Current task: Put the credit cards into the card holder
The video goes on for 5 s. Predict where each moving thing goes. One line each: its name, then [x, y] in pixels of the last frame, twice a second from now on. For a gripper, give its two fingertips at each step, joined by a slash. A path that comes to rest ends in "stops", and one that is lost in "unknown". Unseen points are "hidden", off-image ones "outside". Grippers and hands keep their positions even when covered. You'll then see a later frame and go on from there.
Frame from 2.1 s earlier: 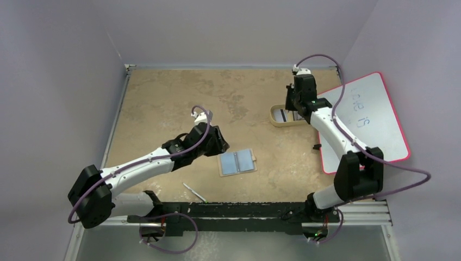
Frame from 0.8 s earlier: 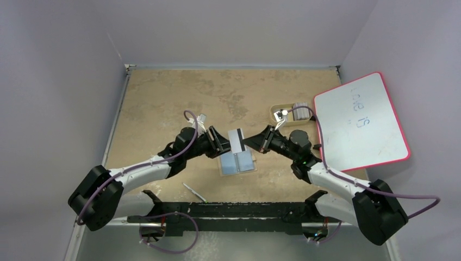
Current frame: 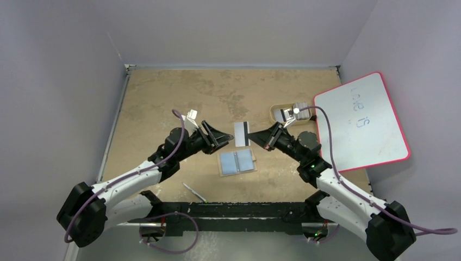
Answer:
grey credit card with black stripe: [241, 134] [239, 137] [236, 139] [232, 154] [232, 162] [233, 162] [233, 162] [232, 163] [232, 162] [235, 161] [237, 161]
robot's left gripper: [228, 141]/[232, 136] [230, 138]/[234, 134] [233, 137]/[234, 137] [229, 155]/[229, 155] [232, 160]/[232, 160] [232, 161]/[233, 161] [233, 160]/[233, 160] [231, 160]/[232, 160] [231, 160]/[232, 160] [233, 158]/[234, 158] [235, 158]/[236, 158]
robot's right gripper: [247, 135]/[247, 135] [244, 136]/[244, 136] [242, 141]/[244, 142] [245, 151]/[252, 153] [249, 155]/[254, 156] stops

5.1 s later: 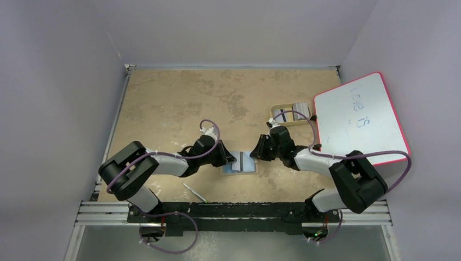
grey credit card with black stripe: [238, 162] [238, 162] [239, 162] [241, 163] [245, 163] [239, 163] [227, 163] [224, 163] [221, 162] stops
beige card holder with blue sleeves: [239, 163] [239, 163] [238, 163] [238, 163] [238, 164] [232, 163] [220, 161] [218, 160] stops
robot's left gripper: [235, 159]/[236, 159] [233, 161]/[237, 159] [232, 160]/[236, 159] [239, 162]/[242, 161] [235, 159]/[241, 157] [214, 158]/[224, 154] [204, 153]/[212, 148] [201, 153]/[209, 149] [202, 154]/[209, 149] [208, 154]/[212, 152] [205, 155]/[206, 155]
robot's right gripper: [250, 155]/[253, 155] [253, 153]/[256, 154] [251, 159]/[255, 160] [249, 160]/[252, 161] [251, 159]/[256, 160] [250, 162]/[256, 163] [232, 164]/[238, 165] [232, 166]/[238, 164] [228, 167]/[234, 163] [229, 164]/[231, 163] [232, 159]/[233, 159]

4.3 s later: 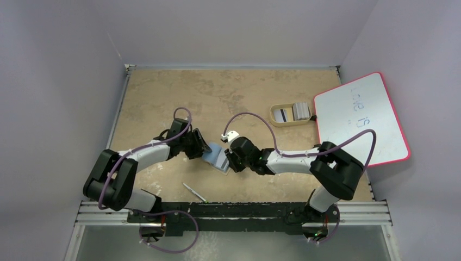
grey credit card with black stripe: [222, 161] [222, 159] [222, 158] [227, 156] [231, 154] [233, 154] stops
beige card holder with blue sleeves: [217, 157] [216, 157] [216, 157] [221, 156] [226, 155] [226, 154] [226, 154] [226, 154] [231, 154] [235, 154] [235, 154]
robot's left gripper: [206, 155]/[212, 151] [209, 154]/[210, 153] [203, 155]/[205, 154] [208, 156]/[211, 154] [216, 152]/[220, 149] [217, 149]/[221, 145] [199, 152]/[209, 146] [209, 151]/[218, 144] [221, 144]/[227, 137] [228, 148]/[233, 144] [229, 147]/[236, 144]
robot's right gripper: [230, 165]/[232, 163] [230, 163]/[232, 162] [232, 156]/[233, 156] [230, 155]/[234, 154] [230, 149]/[241, 147] [234, 150]/[246, 149] [235, 151]/[246, 150] [237, 151]/[244, 151] [237, 152]/[244, 151] [239, 149]/[248, 149] [244, 150]/[251, 150]

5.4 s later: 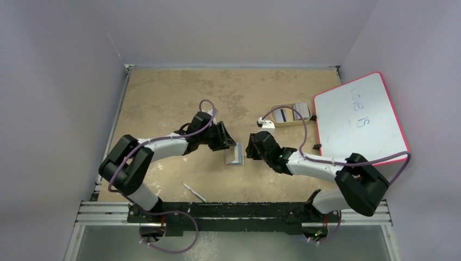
robot's left gripper: [230, 146]/[236, 144] [230, 147]/[237, 145] [232, 147]/[239, 144] [233, 144]/[234, 144] [231, 147]/[233, 147] [230, 147]/[233, 146] [225, 147]/[228, 146] [228, 146]/[231, 145] [220, 146]/[226, 145] [218, 152]/[225, 151] [221, 150]/[226, 149]
robot's right gripper: [247, 149]/[253, 149] [248, 150]/[254, 150] [247, 151]/[253, 151] [247, 151]/[253, 151] [246, 146]/[251, 145] [244, 148]/[248, 148] [241, 144]/[245, 144] [239, 145]/[242, 145] [237, 145]/[240, 145] stops

